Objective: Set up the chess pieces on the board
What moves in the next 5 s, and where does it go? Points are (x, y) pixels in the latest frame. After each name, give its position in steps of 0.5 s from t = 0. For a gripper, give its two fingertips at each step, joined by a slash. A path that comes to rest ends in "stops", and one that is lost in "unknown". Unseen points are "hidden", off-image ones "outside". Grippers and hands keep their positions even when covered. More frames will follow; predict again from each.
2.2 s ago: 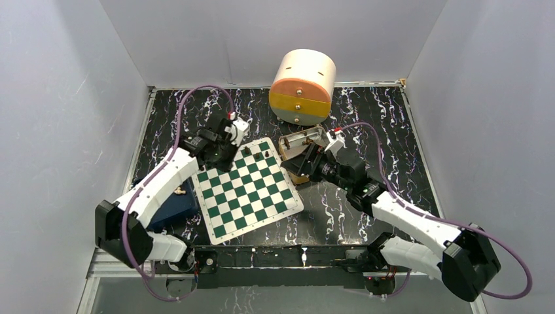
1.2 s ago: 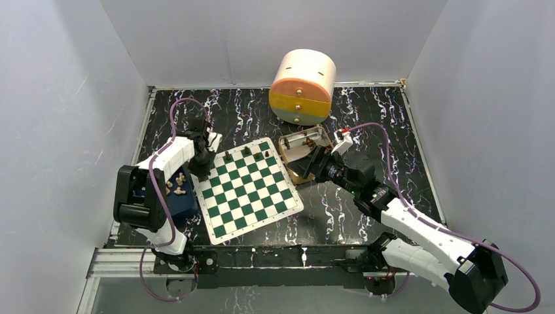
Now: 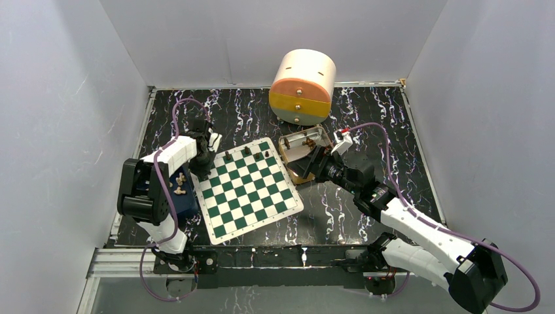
robot's left gripper: (201, 177)/(203, 178) (199, 177)/(205, 179) (200, 177)/(203, 178) (200, 175)/(202, 176) (199, 175)/(203, 176) (196, 172)/(206, 175) (191, 153)/(216, 158) (199, 164)/(222, 163) stops
robot's right gripper: (288, 163)/(303, 165) (287, 164)/(303, 166) (287, 164)/(303, 166) (287, 164)/(302, 166) (287, 165)/(302, 167) (285, 167)/(301, 169) (286, 157)/(305, 160) (298, 149)/(317, 150) (314, 147)/(321, 148) (314, 152)/(319, 152) (314, 152)/(319, 152)

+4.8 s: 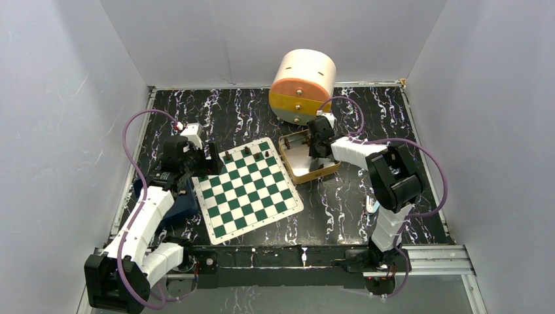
dark brown chess piece: (310, 141) (310, 141) (310, 141) (309, 141) (305, 141) (294, 140) (284, 134) (278, 127) (274, 124) stops
robot's left gripper: (201, 164)/(222, 163) (201, 164)/(222, 163) (209, 163)/(227, 163) (223, 158)/(236, 161) (231, 154)/(241, 156) (237, 143)/(247, 148) (250, 142)/(255, 136) (268, 142)/(268, 132) (274, 134)/(270, 126) (274, 129)/(270, 123) (270, 130)/(266, 124)
robot's right gripper: (314, 152)/(318, 153) (316, 152)/(319, 152) (319, 149)/(321, 149) (316, 148)/(318, 147) (308, 142)/(310, 142) (295, 142)/(297, 142) (286, 136)/(287, 136) (280, 127)/(281, 127) stops

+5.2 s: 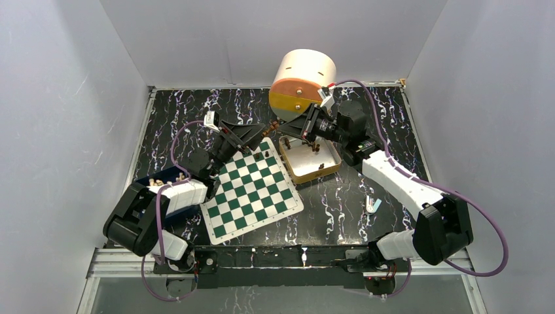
dark brown chess piece: (272, 128) (273, 131) (275, 133) (276, 133) (275, 131) (274, 129) (272, 128) (272, 130) (272, 132) (272, 133) (252, 129)
robot's left gripper: (268, 128)/(265, 124) (267, 130)/(264, 126) (268, 134)/(265, 130) (268, 138)/(266, 133) (271, 139)/(269, 133) (276, 135)/(274, 131) (274, 134)/(271, 131) (270, 134)/(267, 131) (268, 134)/(267, 131) (266, 136)/(265, 135) (252, 130)/(254, 129)
robot's right gripper: (278, 128)/(279, 129) (279, 132)/(280, 133) (279, 134)/(280, 134) (278, 133)/(279, 134) (277, 133)/(278, 134) (274, 131)/(274, 132) (274, 130)/(275, 131) (275, 131)/(276, 132) (276, 133)/(277, 134) (277, 134)/(278, 135) (286, 145)/(287, 146)

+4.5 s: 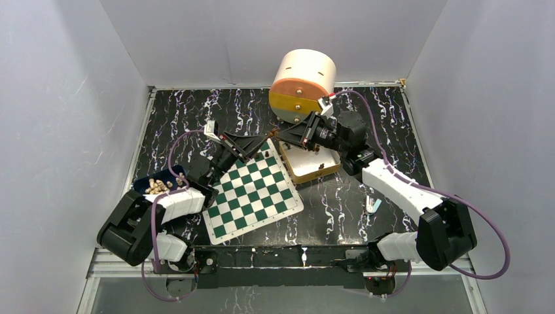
dark brown chess piece: (272, 133) (251, 129) (229, 145) (216, 154) (217, 154) (217, 156) (219, 159) (219, 160) (219, 160) (219, 160) hidden
dark brown chess piece: (316, 148) hidden hidden (297, 149) (297, 149) (297, 149) (297, 149) (295, 152) (290, 159) (283, 166) (269, 169)
robot's left gripper: (266, 136)/(265, 135) (251, 129)/(253, 128) (222, 151)/(225, 151) (213, 156)/(217, 157) (215, 155)/(218, 156) (215, 157)/(218, 158) (215, 159)/(219, 159) (214, 158)/(221, 159) (219, 139)/(226, 140) (243, 145)/(248, 153) (259, 162)/(261, 177)
robot's right gripper: (277, 135)/(278, 135) (287, 145)/(288, 146) (295, 150)/(297, 150) (300, 152)/(301, 152) (300, 151)/(302, 151) (300, 152)/(301, 152) (300, 152)/(301, 152) (300, 152)/(301, 152) (297, 155)/(298, 155) (285, 168)/(286, 168) (266, 171)/(267, 171)

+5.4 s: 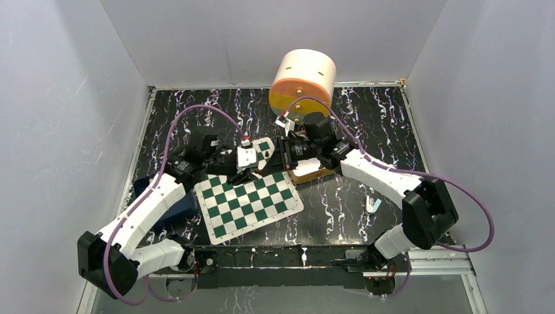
dark brown chess piece: (259, 173) (266, 166) (283, 168) hidden hidden hidden hidden hidden hidden hidden (261, 154)
robot's left gripper: (258, 168)/(259, 178) (258, 162)/(259, 163) (254, 158)/(258, 163) (229, 154)/(239, 161) (199, 149)/(215, 155) (195, 150)/(212, 156) (195, 150)/(211, 156) (195, 150)/(212, 156) (201, 153)/(216, 157) (232, 159)/(243, 162) (255, 155)/(263, 160)
robot's right gripper: (261, 172)/(262, 172) (264, 161)/(265, 161) (272, 158)/(275, 158) (277, 175)/(281, 169) (281, 174)/(283, 168) (280, 171)/(282, 165) (281, 170)/(282, 166) (281, 169)/(281, 166) (271, 163)/(272, 161) (263, 151)/(265, 149) (261, 149)/(263, 148)

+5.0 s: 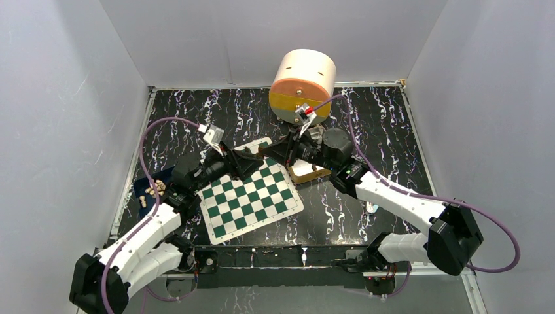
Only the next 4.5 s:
robot's left gripper: (255, 155)/(263, 160) (263, 156)/(266, 159) (264, 161)/(266, 164) (265, 169)/(267, 172) (260, 165)/(266, 175) (232, 161)/(251, 174) (204, 157)/(229, 168) (192, 158)/(219, 166) stops
robot's right gripper: (261, 149)/(263, 148) (261, 152)/(262, 151) (261, 155)/(264, 151) (261, 162)/(264, 155) (262, 161)/(262, 160) (267, 140)/(267, 139) (258, 139)/(259, 139) (253, 139)/(253, 139) stops

